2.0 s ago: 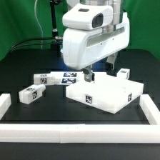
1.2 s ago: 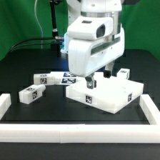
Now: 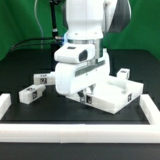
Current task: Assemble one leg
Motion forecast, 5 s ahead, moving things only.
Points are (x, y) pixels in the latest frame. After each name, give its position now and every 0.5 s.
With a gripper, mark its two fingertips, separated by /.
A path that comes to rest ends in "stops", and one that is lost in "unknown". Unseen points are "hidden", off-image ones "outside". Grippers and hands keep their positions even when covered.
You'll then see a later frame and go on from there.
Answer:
white square tabletop: (105, 92) (103, 89) (104, 81) (105, 91) (111, 106) (113, 109) (116, 111) stops
gripper: (84, 102)/(87, 100) (81, 93)/(82, 93) (67, 86)/(69, 86) (70, 93)/(72, 92) (72, 110)/(74, 109) (72, 110)/(74, 110) (78, 113)/(81, 113) (71, 111)/(85, 110) (51, 90)/(79, 89) (46, 90)/(73, 89) (36, 85)/(61, 86)

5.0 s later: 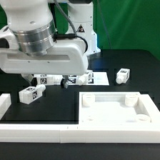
white table leg with tags: (32, 94) (32, 94) (32, 94) (32, 94) (33, 94) (34, 93) (46, 79) (57, 76) (103, 74) (103, 81) (134, 84)
gripper: (36, 85)/(61, 86) (15, 81)/(37, 83) (8, 85)/(29, 89) (16, 88)/(35, 94) (16, 91)/(35, 98) (22, 93)/(30, 96) (35, 75)/(44, 77) (44, 70)/(54, 73) (85, 63)/(97, 64) (101, 67)/(113, 67) (127, 70)/(139, 68)

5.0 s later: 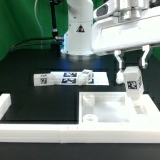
white table leg with tags: (134, 84) (137, 84) (141, 90) (144, 94) (145, 97) (146, 99) (146, 102) (144, 105) stops
gripper: (127, 70)/(139, 68) (131, 68)/(145, 67) (138, 73)/(152, 73) (136, 76)/(151, 77) (139, 79)/(153, 79) (140, 81)/(154, 81) (140, 85)/(154, 85) (138, 85)/(156, 86) (131, 85)/outside (125, 82)/(158, 83) (126, 81)/(159, 82)

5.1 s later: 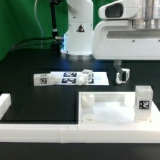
gripper: (126, 81)/(159, 82) (127, 89)/(159, 91) (130, 97)/outside (138, 98)/(152, 100) (135, 98)/(146, 102) (138, 96)/(140, 101) (136, 95)/(155, 104) (130, 96)/(158, 103) (138, 100)/(159, 102) (139, 100)/(151, 104) (142, 100)/(144, 105)

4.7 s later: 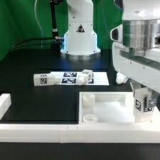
gripper: (139, 100)/(148, 104) (141, 100)/(145, 106) (132, 98)/(156, 106) (127, 102)/(159, 104) (135, 103)/(149, 104) (138, 101)/(145, 106) (142, 101)/(143, 107) (135, 101)/(157, 108) (129, 102)/outside (136, 103)/(155, 105) (140, 101)/(149, 106)

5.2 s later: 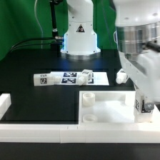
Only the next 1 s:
gripper: (142, 101)/(147, 107) (146, 101)/(145, 108) (148, 95)/(147, 107)

